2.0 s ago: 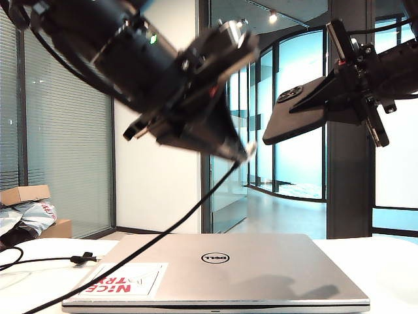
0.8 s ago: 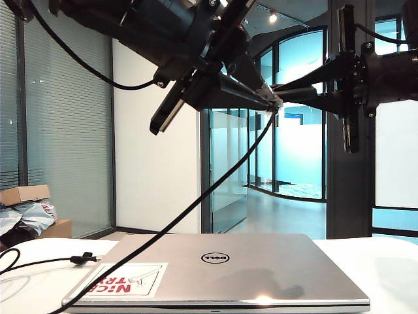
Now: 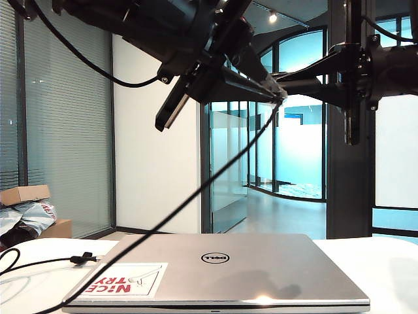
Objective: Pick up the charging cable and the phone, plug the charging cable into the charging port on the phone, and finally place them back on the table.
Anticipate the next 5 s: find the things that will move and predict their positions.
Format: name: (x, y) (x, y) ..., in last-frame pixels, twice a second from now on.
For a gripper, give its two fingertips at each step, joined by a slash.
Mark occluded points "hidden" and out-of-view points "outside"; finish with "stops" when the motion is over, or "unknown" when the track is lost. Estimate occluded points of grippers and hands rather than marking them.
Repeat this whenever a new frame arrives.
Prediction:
black phone: (289, 86) (291, 82) (291, 69) (295, 65) (297, 63) (296, 62) (295, 61) (297, 61) (301, 61) stops
black charging cable: (153, 231) (146, 219) (148, 215) (149, 212) (150, 210) (151, 210) (153, 210) (155, 212) (151, 208) (170, 215) (166, 213)
robot's left gripper: (278, 96)/(282, 91) (280, 87)/(284, 82) (283, 74)/(287, 68) (284, 67)/(288, 61) (284, 67)/(287, 61) (285, 61)/(288, 55) (285, 62)/(289, 56) (288, 64)/(291, 58) (288, 62)/(291, 56) (287, 63)/(290, 57) (278, 73)/(296, 40)
robot's right gripper: (280, 82)/(280, 87) (283, 79)/(283, 83) (284, 66)/(284, 70) (294, 62)/(294, 66) (292, 60)/(292, 65) (291, 60)/(291, 64) (287, 59)/(287, 63) (287, 57)/(287, 61) (296, 58)/(295, 62) (286, 58)/(285, 62) (293, 61)/(293, 66)

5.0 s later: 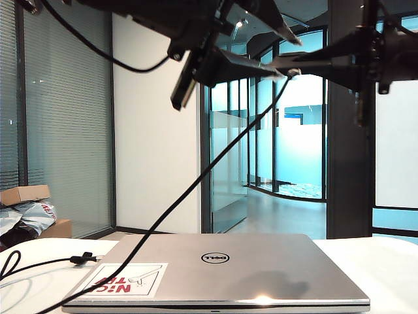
black phone: (301, 64) (345, 132) (381, 180) (386, 217) (386, 254) (383, 272) (382, 275) stops
black charging cable: (166, 213) (202, 267) (177, 295) (31, 280) (28, 277) stops
robot's left gripper: (278, 70)/(295, 38) (222, 11)/(225, 7) (150, 23)/(153, 20) (147, 32)/(150, 30) (147, 32)/(150, 30) (146, 36)/(149, 33) (134, 27)/(137, 24) (91, 65)/(95, 63) (81, 92)/(84, 90) (83, 75)/(86, 73) (26, 24)/(29, 22)
robot's right gripper: (296, 63)/(296, 67) (343, 131)/(344, 134) (386, 179)/(389, 181) (386, 218)/(389, 220) (382, 260)/(401, 270) (391, 220)/(417, 229) (406, 133)/(407, 134) outside outside stops

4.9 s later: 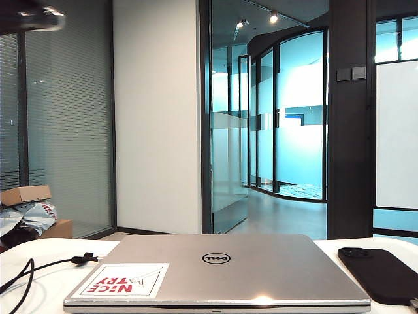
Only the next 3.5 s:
robot's left gripper: (54, 22)/(56, 20) outside outside outside stops

